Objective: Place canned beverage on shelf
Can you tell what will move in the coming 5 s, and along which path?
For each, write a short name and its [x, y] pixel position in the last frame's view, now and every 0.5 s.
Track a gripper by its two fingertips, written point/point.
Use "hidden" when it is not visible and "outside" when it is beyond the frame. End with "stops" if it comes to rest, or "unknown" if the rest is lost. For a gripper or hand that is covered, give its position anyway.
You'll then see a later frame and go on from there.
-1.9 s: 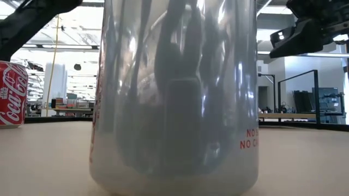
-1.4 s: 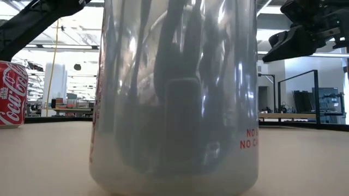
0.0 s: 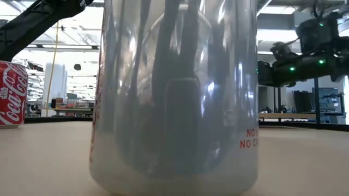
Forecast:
robot's left gripper: [212, 61]/[221, 57] [212, 61]/[221, 57] [212, 61]/[221, 57] [211, 61]/[221, 57] [212, 60]/[222, 56] [221, 70]/[231, 67] [222, 68]/[232, 66] [222, 67]/[232, 64] [221, 68]/[231, 66] [220, 63]/[234, 59] [207, 42]/[220, 38]
robot's right gripper: [245, 88]/[245, 88] [235, 96]/[235, 96] [235, 102]/[235, 102] [234, 102]/[235, 102] [234, 102]/[235, 102] [234, 103]/[235, 103] [234, 103]/[235, 103] [234, 103]/[235, 103] [234, 103]/[235, 103] [234, 103]/[235, 103] [238, 96]/[239, 96]

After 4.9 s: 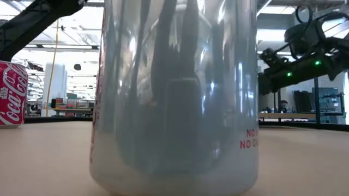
robot's left gripper: [211, 47]/[224, 43] [170, 41]/[178, 41] [143, 46]/[152, 48] [136, 54]/[143, 51] [134, 61]/[140, 59] [136, 62]/[142, 60] [150, 71]/[159, 69] [163, 86]/[173, 83] [160, 91]/[171, 91] [158, 96]/[168, 97] [156, 88]/[164, 86]
robot's right gripper: [237, 97]/[238, 97] [238, 91]/[238, 91] [226, 92]/[226, 92] [217, 99]/[217, 99] [219, 103]/[219, 103] [220, 101]/[220, 101] [237, 110]/[237, 110] [240, 105]/[239, 105] stops

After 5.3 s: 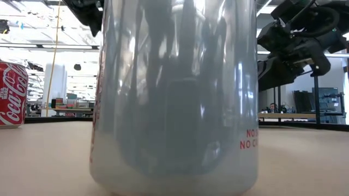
robot's left gripper: [166, 74]/[172, 69] [188, 44]/[195, 31] [244, 70]/[256, 63] [258, 76]/[273, 71] [241, 48]/[257, 38] [168, 24]/[174, 18] [116, 12]/outside [107, 11]/outside [107, 15]/[106, 5] [108, 18]/[107, 9] [108, 19]/[107, 10]
robot's right gripper: [242, 101]/[242, 101] [269, 73]/[269, 74] [284, 75]/[283, 75] [283, 80]/[283, 80] [280, 77]/[280, 77] [270, 57]/[269, 58] [259, 42]/[258, 49] [250, 43]/[255, 61] [250, 64]/[250, 73] [263, 84]/[260, 88] [263, 78]/[259, 84]

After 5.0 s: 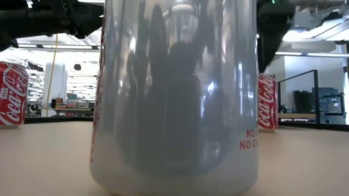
red Coca-Cola can: [263, 103] [263, 103] [263, 103] [264, 103] [266, 100] [267, 89] [266, 90] [264, 93] stops
robot's right gripper: [263, 78]/[259, 84] [257, 74]/[253, 80] [256, 82]/[253, 86] [262, 96]/[256, 97] [265, 97]/[259, 97] [268, 82]/[264, 81] [262, 86]/[260, 85] [262, 87]/[261, 85] [255, 70]/[257, 69] [278, 66]/[282, 69] [277, 92]/[277, 93]

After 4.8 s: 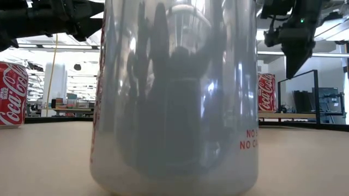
red Coca-Cola can: [264, 93] [264, 93] [264, 93] [264, 93] [264, 93] [264, 93] [260, 93] [256, 93] [253, 93] [252, 93] hidden
robot's right gripper: [283, 87]/[283, 87] [273, 98]/[273, 98] [268, 98]/[269, 98] [277, 100]/[277, 100] [273, 99]/[273, 99] [273, 97]/[273, 97] [261, 94]/[262, 94] [263, 94]/[263, 94] [260, 93]/[260, 93] [253, 90]/[253, 90] [251, 89]/[252, 89]

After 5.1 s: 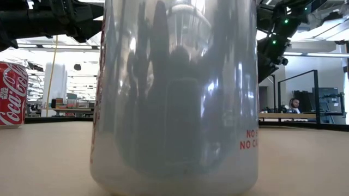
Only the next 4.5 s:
robot's left gripper: [109, 22]/[107, 11] [109, 22]/[107, 11] [109, 22]/[107, 12] [109, 22]/[108, 12] [109, 23]/[108, 12] [109, 24]/[108, 14] [110, 37]/[111, 26] [102, 39]/[110, 20] [31, 47]/[52, 45] [4, 69]/[23, 72]
robot's right gripper: [252, 90]/[252, 90] [246, 86]/[247, 86] [246, 90]/[246, 90] [245, 99]/[245, 99] [247, 93]/[248, 93] [250, 93]/[250, 93] [257, 80]/[257, 80] [237, 56]/[236, 57] [249, 41]/[248, 41] [251, 47]/[250, 47]

